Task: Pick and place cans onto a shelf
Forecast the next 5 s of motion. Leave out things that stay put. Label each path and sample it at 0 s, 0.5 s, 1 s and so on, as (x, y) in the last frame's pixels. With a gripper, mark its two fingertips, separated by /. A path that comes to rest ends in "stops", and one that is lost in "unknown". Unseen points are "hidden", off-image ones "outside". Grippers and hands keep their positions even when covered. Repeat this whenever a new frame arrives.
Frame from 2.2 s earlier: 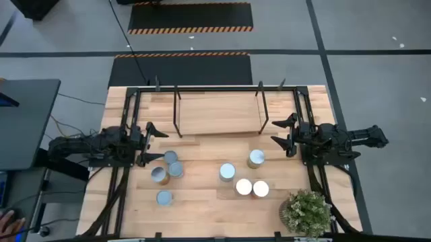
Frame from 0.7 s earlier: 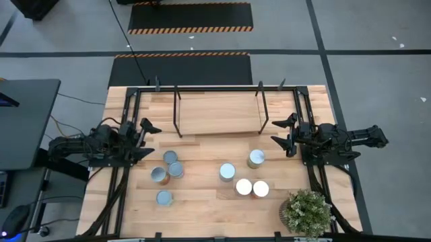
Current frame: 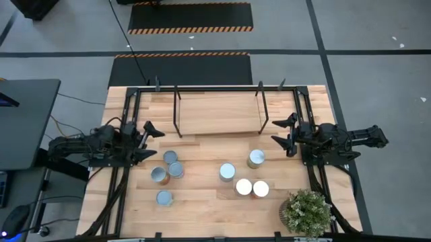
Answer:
robot's left gripper: (165, 135)/(157, 152) (172, 136)/(168, 152) (186, 150)/(183, 163) (204, 155)/(203, 169) (213, 155)/(213, 169) (215, 159)/(216, 173) (217, 166)/(217, 180) (216, 164)/(217, 178) (216, 163)/(218, 177) (216, 166)/(216, 182) (215, 167)/(215, 183)
robot's right gripper: (271, 136)/(272, 122) (277, 132)/(277, 118) (274, 139)/(271, 126) (266, 150)/(263, 136) (267, 153)/(265, 137) stops

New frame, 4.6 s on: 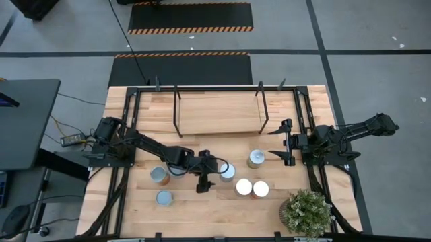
gray-blue can with silver lid: (227, 173) (227, 173) (227, 172) (228, 172) (228, 171) (231, 148) (236, 112) (243, 101) stops
robot's left gripper: (215, 168)/(215, 184) (215, 166)/(215, 182) (226, 163)/(224, 180) (229, 162)/(227, 179) (229, 161)/(229, 176) (230, 147)/(230, 161) (237, 105)/(239, 118) (245, 92)/(247, 104) (245, 91)/(247, 103) stops

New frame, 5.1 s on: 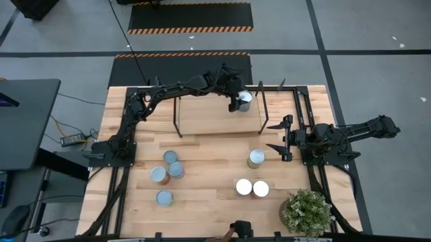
robot's left gripper: (245, 89)/(246, 103) (230, 92)/(232, 104) (233, 95)/(235, 104) (237, 97)/(239, 103) (236, 97)/(237, 103) (234, 126)/(232, 133) (225, 143)/(223, 150) (217, 140)/(216, 146) (211, 134)/(211, 142) (209, 134)/(209, 142) (208, 139)/(208, 146)
robot's right gripper: (265, 144)/(266, 128) (265, 144)/(266, 127) (266, 143)/(266, 127) (266, 144)/(266, 127) (265, 144)/(266, 127) (260, 149)/(259, 133) (248, 155)/(249, 137) (249, 160)/(250, 142) (248, 165)/(250, 147) (255, 165)/(258, 147) (257, 163)/(258, 149)

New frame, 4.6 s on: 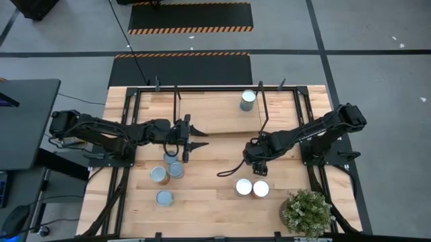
robot's right gripper: (256, 165)/(259, 148) (255, 161)/(257, 147) (240, 138)/(244, 123) (237, 124)/(242, 111) (243, 121)/(248, 109) (245, 121)/(251, 107) (243, 115)/(249, 100) (239, 154)/(238, 137) (250, 184)/(249, 165) (259, 195)/(254, 175) (264, 199)/(258, 180)

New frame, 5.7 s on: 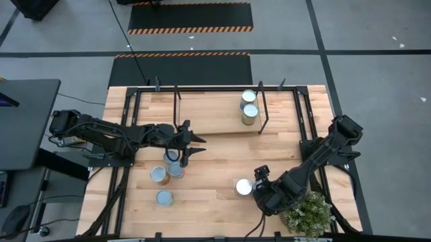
orange can with silver lid: hidden hidden hidden hidden hidden hidden (227, 107) (230, 103) (232, 100) stops
robot's right gripper: (264, 200)/(257, 181) (262, 197)/(256, 179) (262, 194)/(257, 178) (264, 183)/(260, 169) (243, 154)/(240, 139) (230, 125)/(230, 110) (229, 111)/(229, 98) (233, 106)/(234, 93) stops

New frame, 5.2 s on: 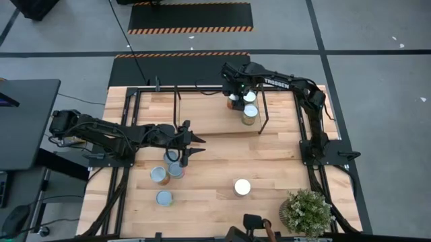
robot's right gripper: (235, 105)/(237, 91) (237, 107)/(239, 93) (237, 104)/(239, 89) (234, 117)/(234, 101) (233, 156)/(229, 139) (235, 179)/(234, 162) (228, 191)/(229, 172) (230, 191)/(235, 174) (238, 192)/(246, 177) (245, 196)/(251, 181) (246, 187)/(248, 172)

